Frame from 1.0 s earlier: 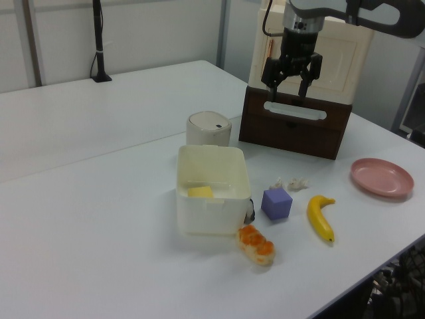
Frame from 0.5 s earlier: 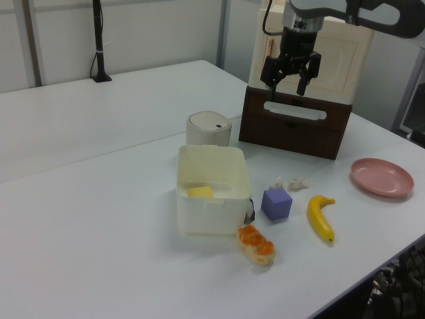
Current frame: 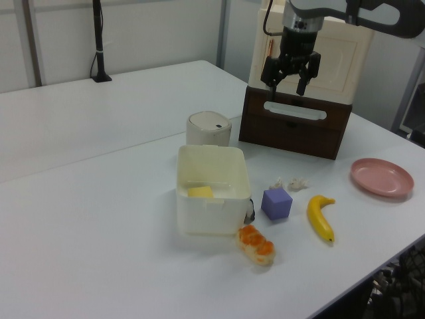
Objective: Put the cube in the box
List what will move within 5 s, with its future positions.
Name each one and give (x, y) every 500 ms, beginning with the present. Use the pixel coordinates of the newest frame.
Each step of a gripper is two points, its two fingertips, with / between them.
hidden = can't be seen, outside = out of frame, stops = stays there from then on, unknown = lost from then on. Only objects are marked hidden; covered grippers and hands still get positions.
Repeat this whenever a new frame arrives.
purple cube: (276, 203) (276, 203) (276, 203) (276, 203) (276, 203) (276, 203) (276, 203) (276, 203) (276, 203) (274, 197) (269, 170)
gripper: (299, 95)/(271, 100) (298, 109)/(282, 120) (305, 135)/(311, 152) (293, 153)/(305, 170) (279, 171)/(291, 188) (275, 172)/(285, 189) (270, 181)/(280, 199) (271, 186)/(282, 203) (272, 192)/(283, 207) (273, 195)/(281, 205) (269, 161)/(273, 173)

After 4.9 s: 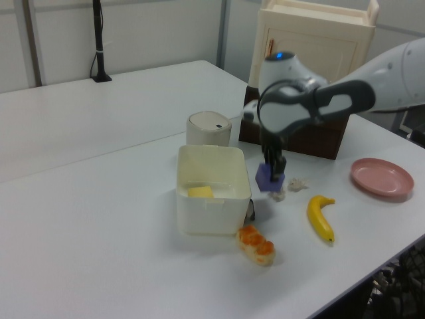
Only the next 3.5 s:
purple cube: (270, 177) (266, 137) (243, 139) (226, 188) (210, 186) (207, 184) stops
gripper: (269, 171)/(274, 182) (269, 128)/(269, 139) (245, 129)/(246, 141) (232, 137)/(235, 154) (235, 131)/(238, 151) (284, 100)/(269, 113) (302, 96)/(275, 102) (306, 97)/(277, 101)

